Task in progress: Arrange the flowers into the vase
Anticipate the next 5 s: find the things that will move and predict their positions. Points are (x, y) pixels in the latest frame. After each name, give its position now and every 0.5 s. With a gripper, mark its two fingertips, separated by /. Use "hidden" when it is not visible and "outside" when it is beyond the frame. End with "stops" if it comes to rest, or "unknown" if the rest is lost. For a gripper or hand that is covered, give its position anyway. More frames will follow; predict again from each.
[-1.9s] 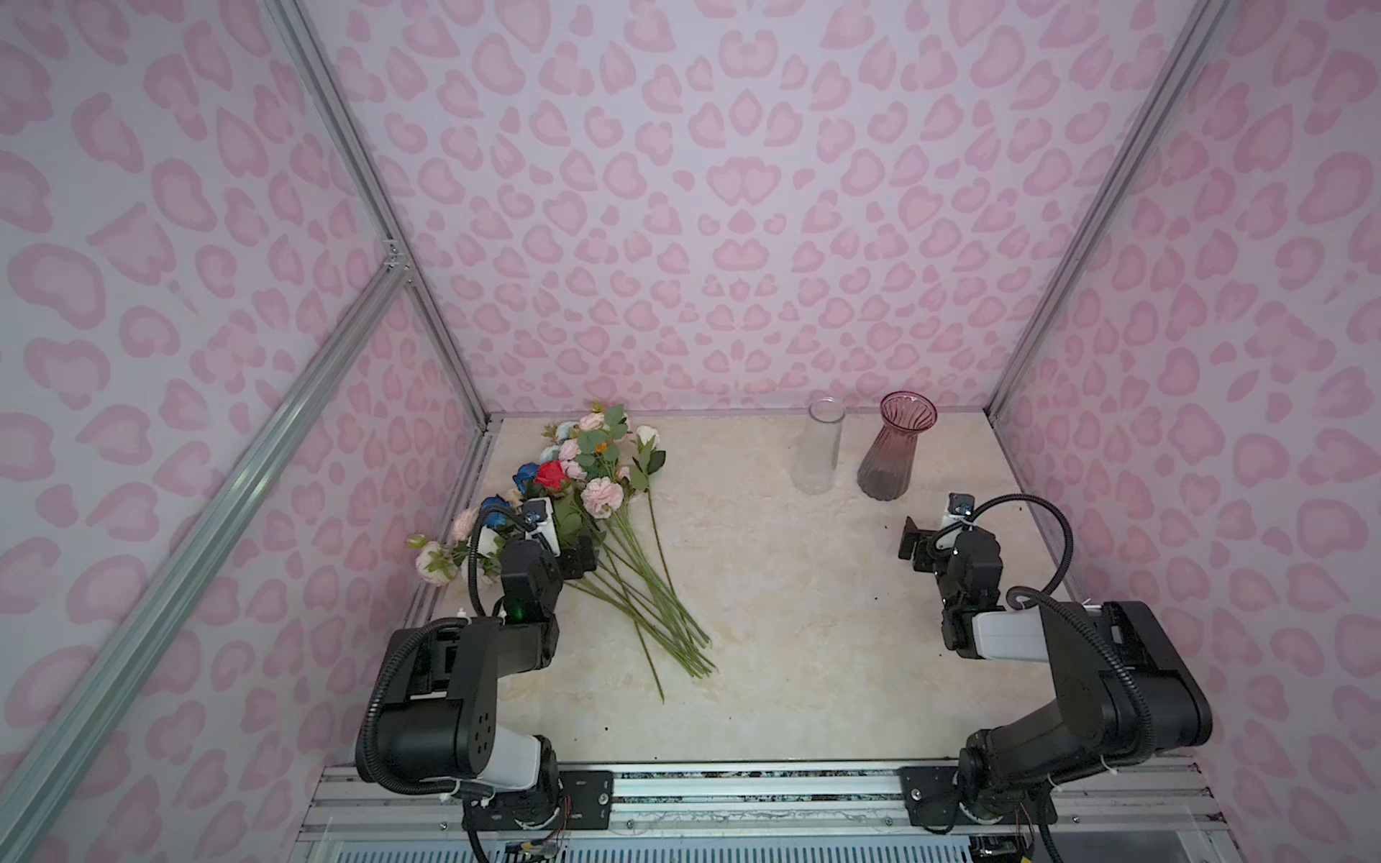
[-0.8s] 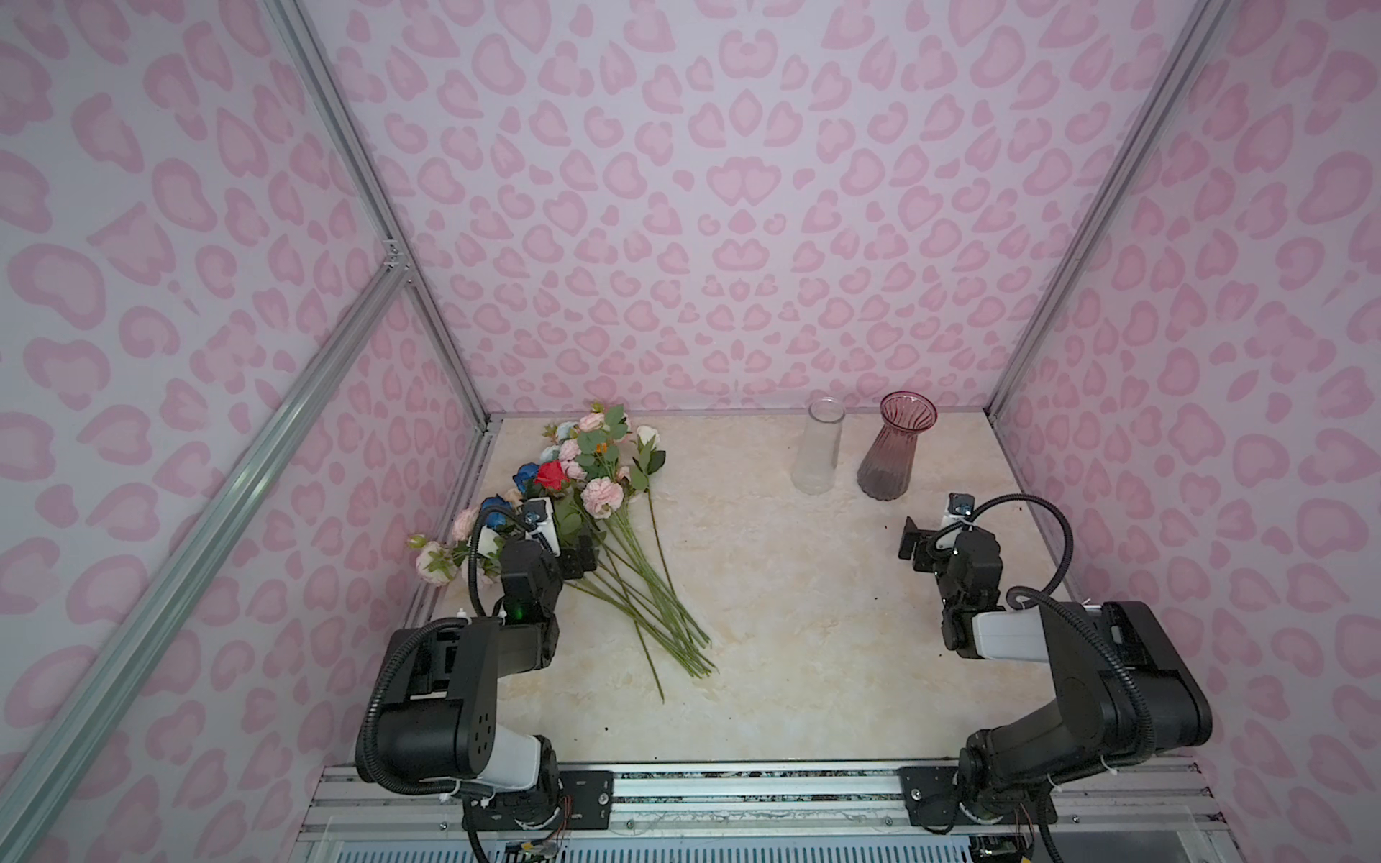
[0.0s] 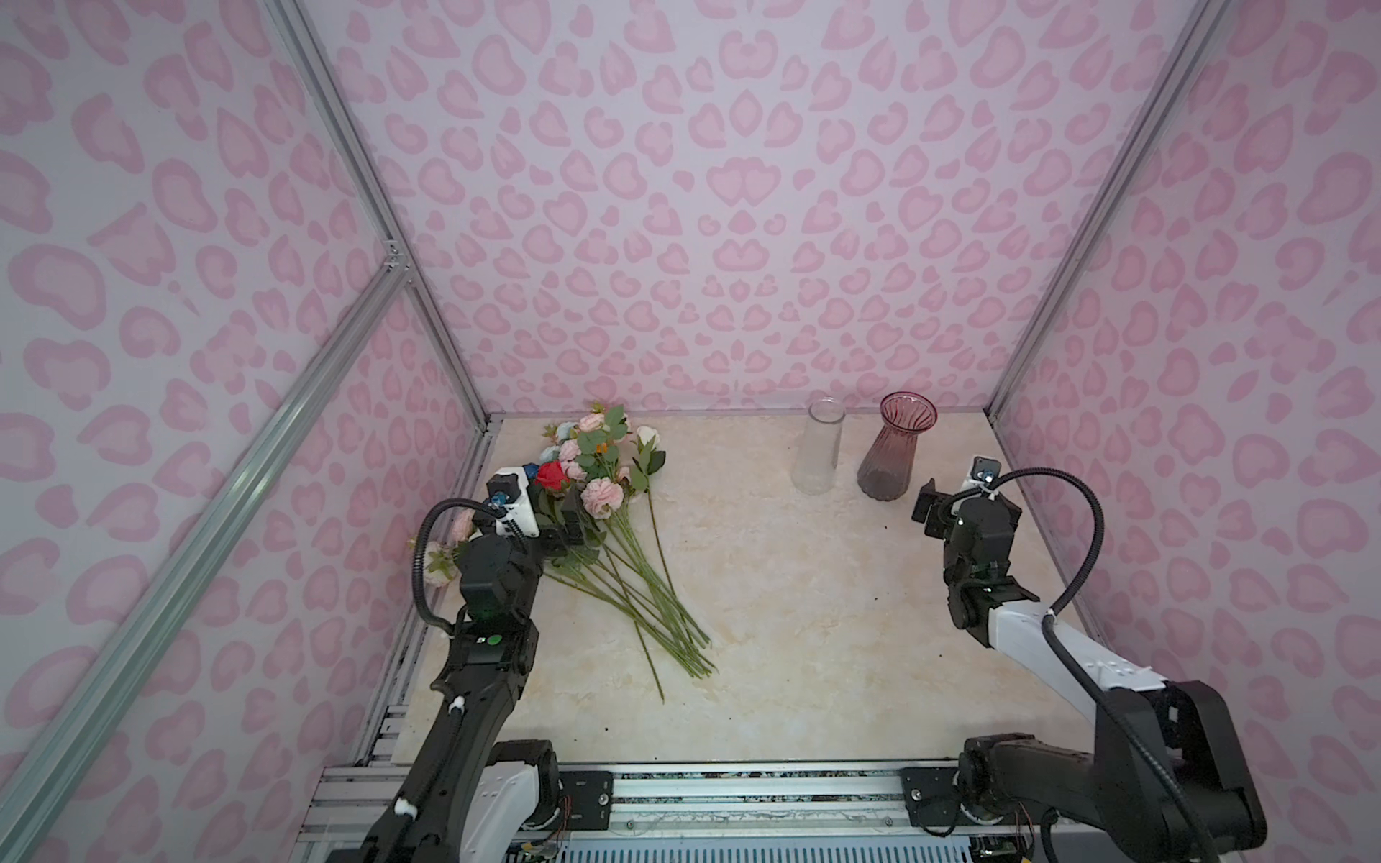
purple ribbed glass vase: (893, 447) (893, 447) (893, 447) (893, 447) (893, 447) (893, 447) (893, 447) (889, 449) (893, 477) (837, 550) (811, 548)
robot's left gripper: (512, 486)/(573, 485) (443, 467)/(496, 431) (527, 419)/(561, 395) (643, 444)/(673, 430) (682, 480)/(713, 470) stops
robot's right gripper: (931, 480)/(992, 493) (966, 445)/(1007, 469) (945, 398)/(980, 416) (932, 394)/(960, 406) (924, 416)/(949, 426) (918, 416)/(935, 423) (921, 420)/(927, 422) (919, 422)/(922, 424) (922, 453)/(925, 455) (866, 523)/(870, 524) (834, 516)/(838, 518)

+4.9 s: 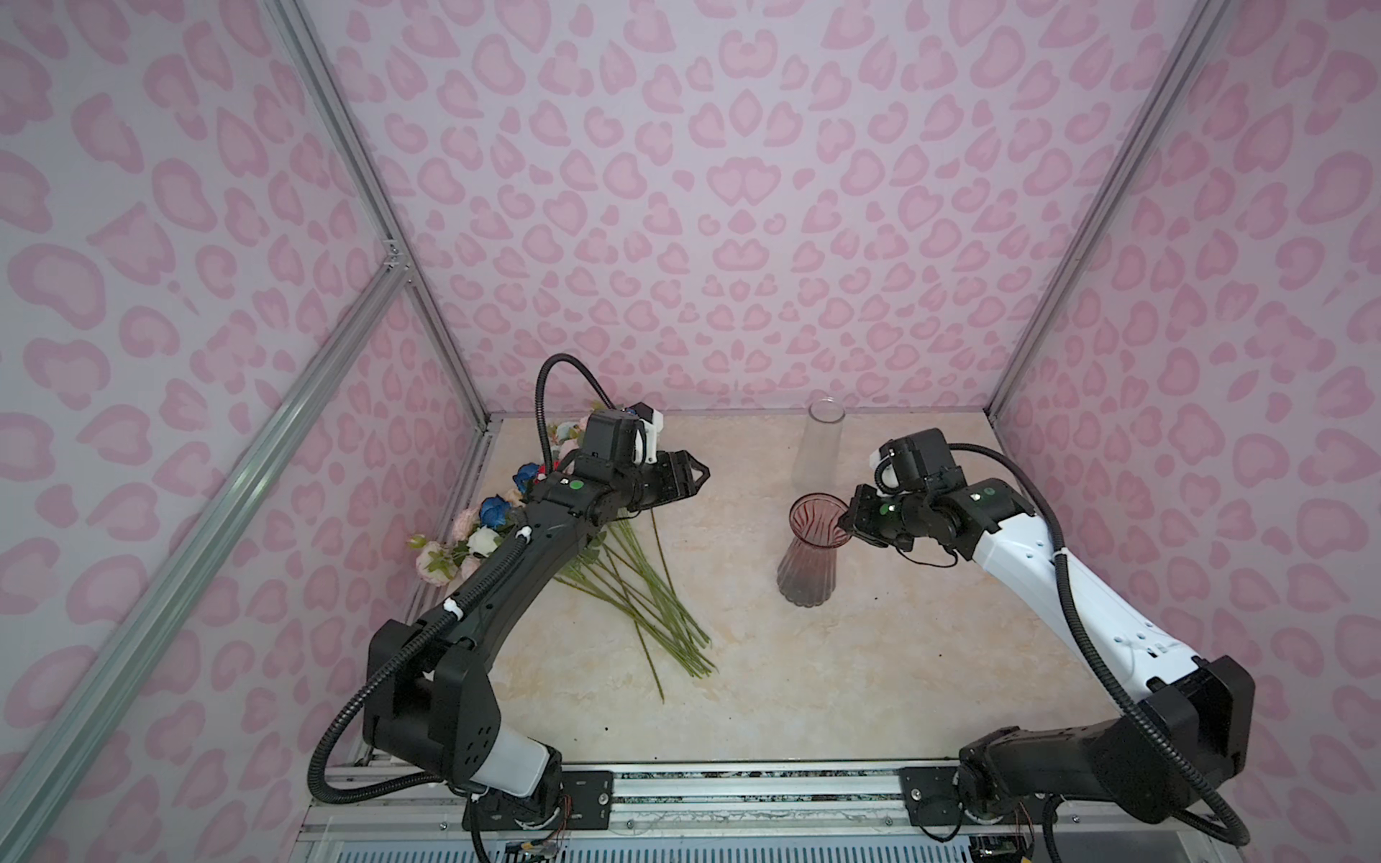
white rose: (654, 509) (654, 509) (654, 509) (654, 509) (659, 500) (673, 477) (667, 362) (678, 393) (673, 397) (688, 385) (771, 324)
robot's left gripper: (680, 482)/(710, 473) (677, 485)/(708, 477) (670, 487)/(698, 480) (642, 519)/(664, 515) (652, 520)/(658, 520) (672, 472)/(673, 472) (674, 382)/(676, 382) (691, 424)/(693, 425) (691, 431)/(692, 432) (689, 430)/(693, 431) (628, 425)/(670, 428)
robot's right gripper: (839, 522)/(842, 523) (831, 504)/(844, 509) (853, 494)/(871, 500) (883, 489)/(901, 493) (881, 494)/(897, 497) (882, 482)/(897, 485) (849, 466)/(873, 464) (722, 490)/(740, 476) (686, 485)/(697, 476) (686, 477)/(687, 476) (716, 442)/(718, 441)

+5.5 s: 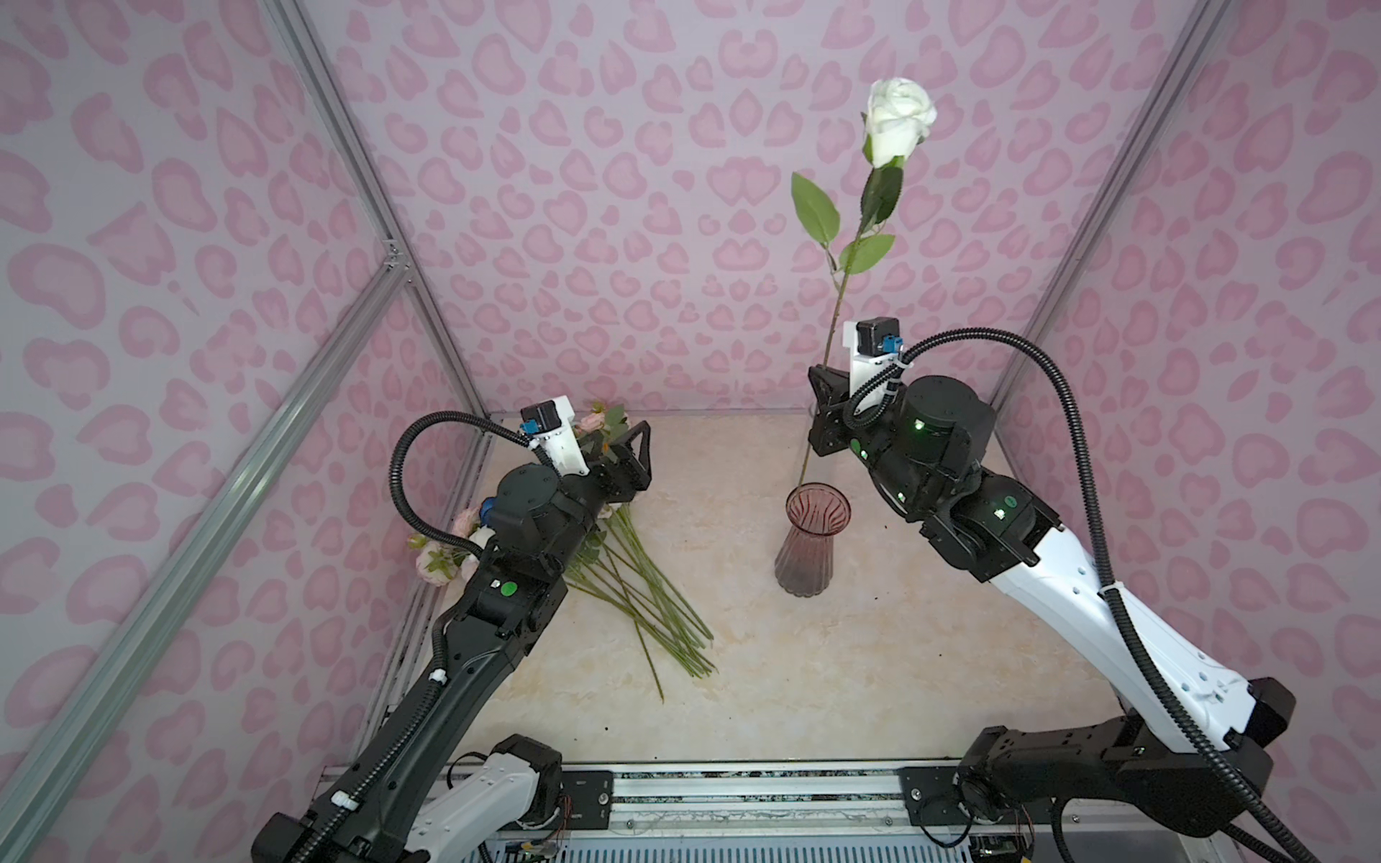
white rose: (855, 263) (849, 332) (817, 402) (786, 441) (769, 446) (760, 461) stops
blue rose: (583, 544) (583, 544) (583, 544) (583, 544) (583, 544) (583, 544) (583, 544) (583, 546) (583, 547) (577, 520) (568, 455)
robot's left gripper: (602, 432)/(646, 425) (601, 435)/(645, 427) (604, 436)/(647, 427) (604, 437)/(646, 427) (604, 439)/(646, 428) (598, 457)/(616, 447) (608, 530)/(620, 522) (593, 555)/(605, 548) (583, 567)/(592, 561) (584, 556)/(586, 555) (574, 485)/(576, 484)
robot's right gripper: (811, 371)/(813, 371) (834, 408)/(836, 407) (817, 460)/(819, 460) (808, 472)/(821, 470) (819, 463)/(837, 460) (850, 458)/(866, 455) (853, 480)/(868, 478) (852, 489)/(866, 487) stops

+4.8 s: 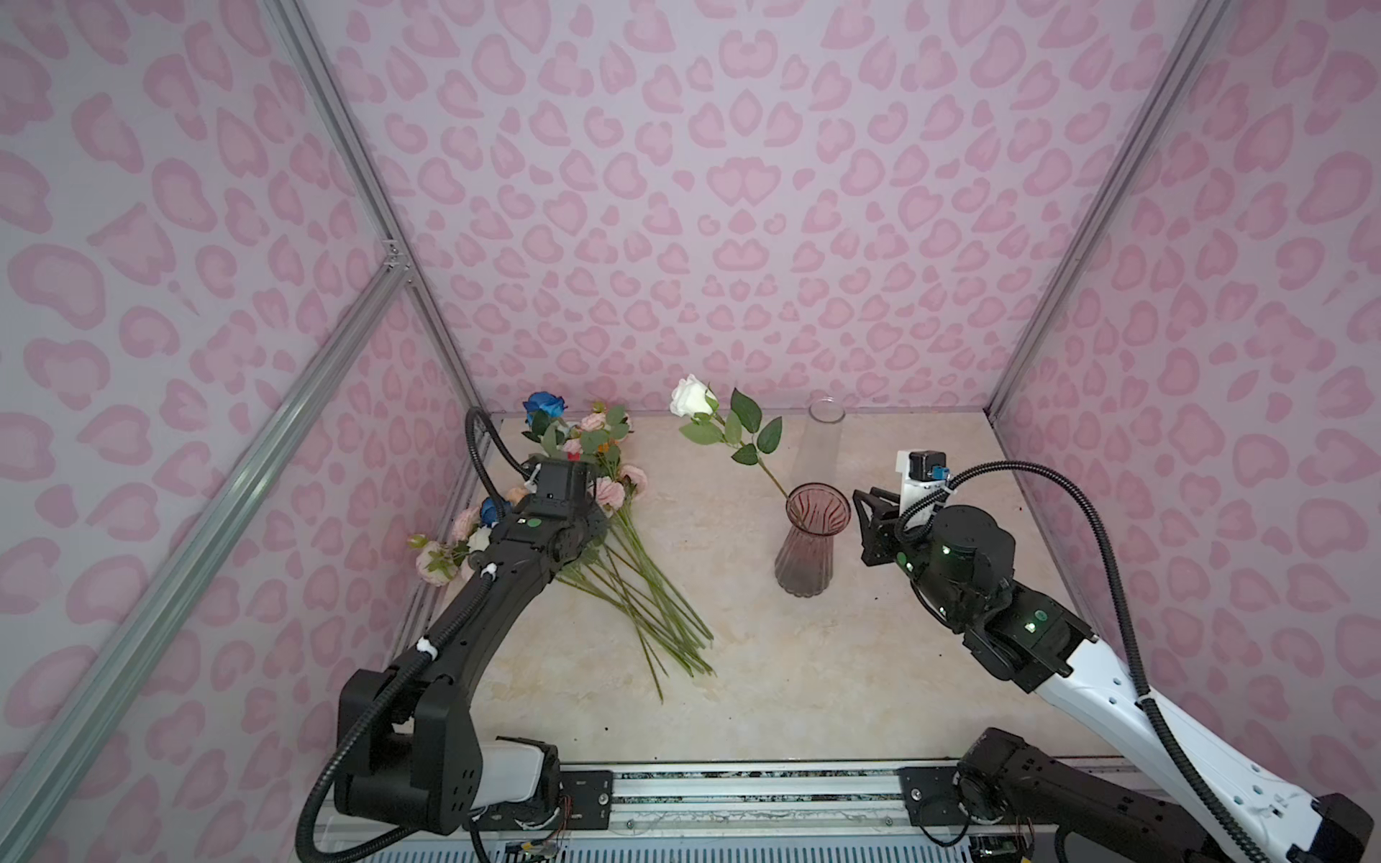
blue rose: (572, 492) (562, 401) (641, 335) (762, 341) (792, 335) (878, 296) (901, 311) (859, 373) (788, 432) stops
robot's left gripper: (579, 519)/(581, 518) (579, 451)/(581, 451) (668, 411)/(670, 412) (762, 411)/(763, 412) (740, 405)/(767, 428) (567, 456)/(622, 456) (557, 505)/(607, 487) (579, 507)/(627, 489) (588, 509)/(636, 493) (585, 522)/(626, 504) (599, 546)/(616, 536)
robot's right gripper: (855, 493)/(870, 491) (851, 484)/(869, 481) (777, 484)/(800, 468) (731, 482)/(749, 463) (737, 461)/(738, 460) (850, 390)/(851, 390) (843, 409)/(845, 409) (823, 456)/(825, 456) (812, 479)/(823, 479) (828, 470)/(839, 469) (852, 475)/(864, 474)

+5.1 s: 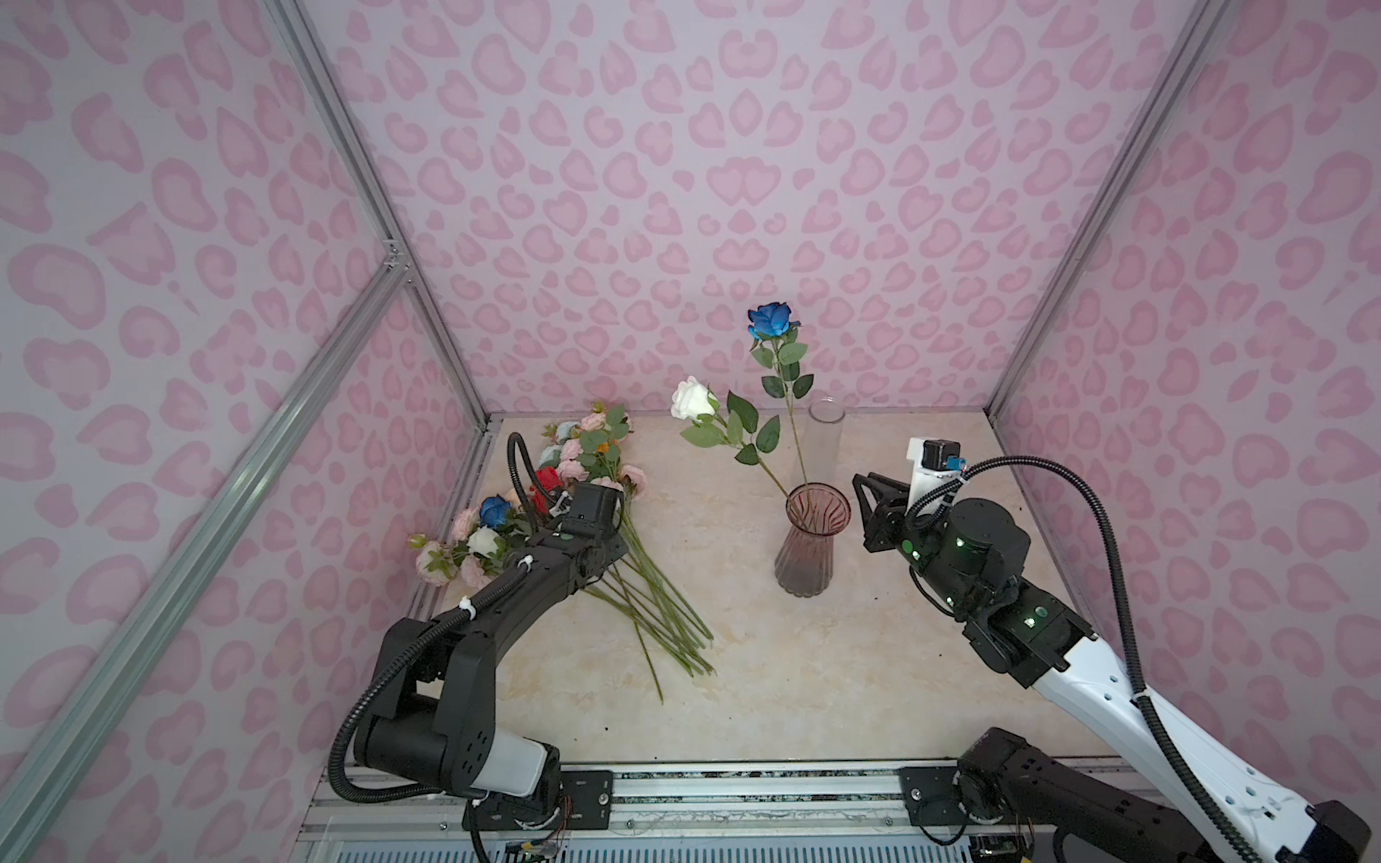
red rose: (602, 565) (602, 565) (603, 568) (604, 571) (602, 563) (602, 517) (581, 455) (578, 391) (659, 377) (723, 365) (805, 324)
robot's left gripper: (590, 554)/(607, 543) (581, 541)/(594, 532) (597, 546)/(607, 540) (607, 552)/(614, 549) (609, 548)/(611, 547) (610, 498)/(612, 497) (611, 448)/(613, 448) (616, 419)/(618, 420) (736, 419)/(737, 420) (724, 409)/(751, 430) (606, 434)/(656, 450)
robot's right gripper: (855, 478)/(867, 477) (852, 484)/(864, 483) (846, 486)/(858, 485) (840, 484)/(852, 482) (840, 483)/(853, 482) (844, 481)/(857, 480) (847, 471)/(862, 469) (771, 473)/(795, 458) (714, 473)/(738, 450) (723, 459)/(724, 458) (795, 409)/(797, 407)

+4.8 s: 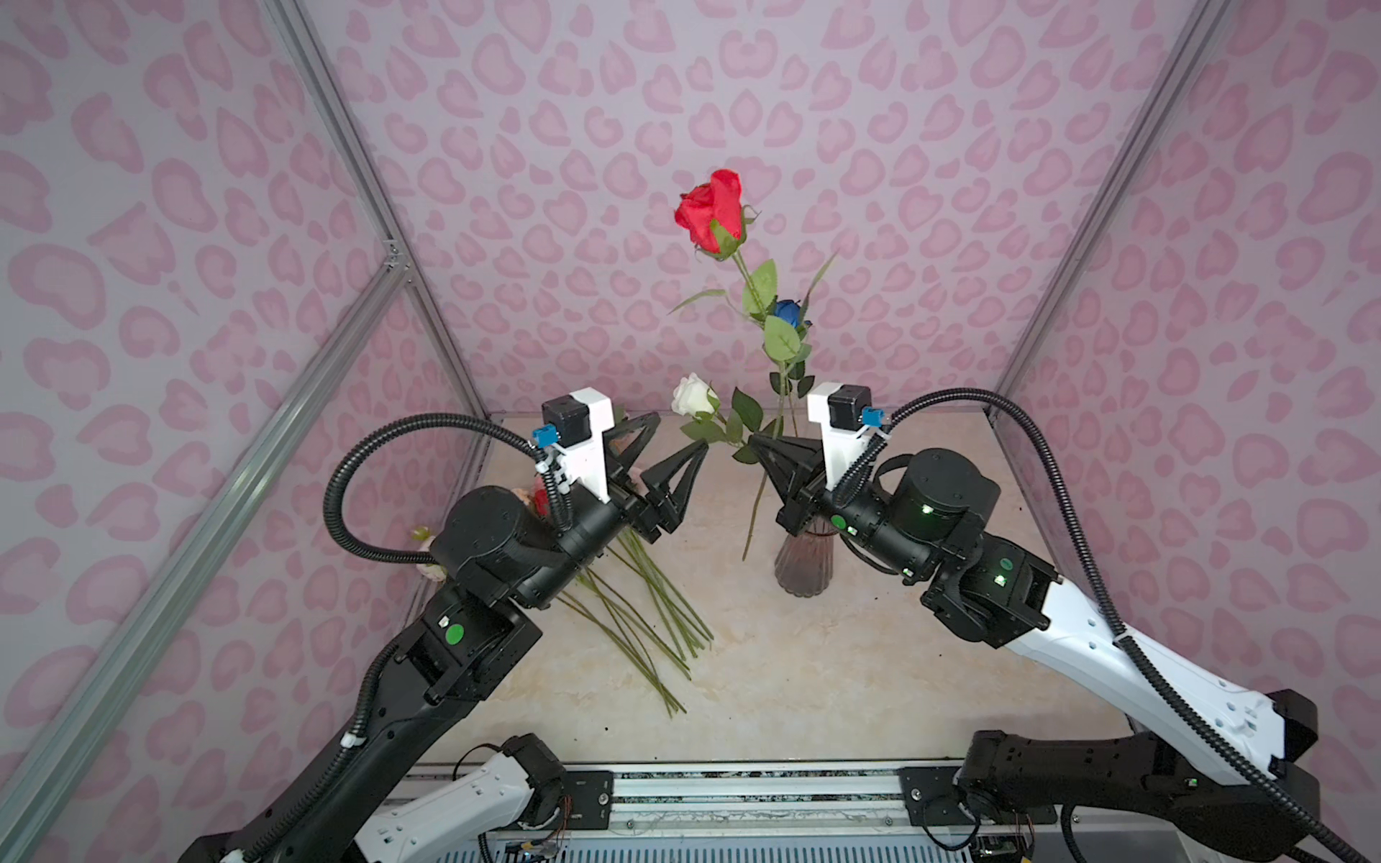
red rose: (762, 341) (891, 291) (861, 362) (833, 442) (855, 442) stops
pale pink flower spray: (628, 509) (628, 509) (628, 509) (628, 509) (628, 509) (628, 509) (629, 508) (630, 506) (633, 485) (647, 467) (658, 548)
pink peony: (639, 561) (639, 561) (639, 561) (639, 561) (639, 561) (639, 561) (639, 561) (638, 559) (638, 535) (642, 513) (645, 583)
robot's left gripper: (657, 417)/(702, 443) (532, 475)/(585, 460) (549, 500)/(596, 479) (565, 504)/(610, 484) (578, 510)/(622, 490) (606, 540)/(630, 527) (621, 527)/(632, 521) (626, 519)/(627, 519) (621, 489)/(624, 488) (644, 455)/(646, 454) (645, 508)/(669, 503)
robot's right gripper: (753, 437)/(755, 436) (866, 371)/(868, 370) (837, 422)/(839, 422) (816, 463)/(826, 463) (820, 471)/(833, 469) (837, 476)/(850, 474) stops

